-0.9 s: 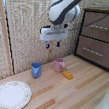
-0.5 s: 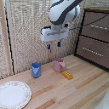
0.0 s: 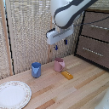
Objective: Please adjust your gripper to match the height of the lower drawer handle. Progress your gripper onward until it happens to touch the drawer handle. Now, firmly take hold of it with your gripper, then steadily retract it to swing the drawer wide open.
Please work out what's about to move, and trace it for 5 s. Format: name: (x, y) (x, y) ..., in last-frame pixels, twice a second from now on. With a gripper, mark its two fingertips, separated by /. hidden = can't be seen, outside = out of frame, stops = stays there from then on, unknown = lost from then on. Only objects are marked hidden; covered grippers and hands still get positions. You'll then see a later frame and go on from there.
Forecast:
gripper: (65, 44)/(57, 48) (71, 43)/(63, 49) (74, 41)/(67, 49) (77, 40)/(72, 48) (83, 41)/(78, 50) (90, 43)/(86, 51) (94, 47)/(90, 55) (97, 48)/(94, 56) (98, 49)/(95, 57) (98, 49)/(96, 57) (96, 52)/(95, 56)

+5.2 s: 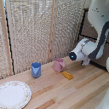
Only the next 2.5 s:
brown fabric drawer with metal handle: (95, 52) (94, 53) (92, 54) (90, 55) (88, 56) (87, 57)
gripper: (96, 52)/(95, 54) (93, 53)/(92, 54) (90, 54)/(89, 55) (86, 55)/(85, 56) (83, 57)/(82, 58) (82, 58)/(80, 60)

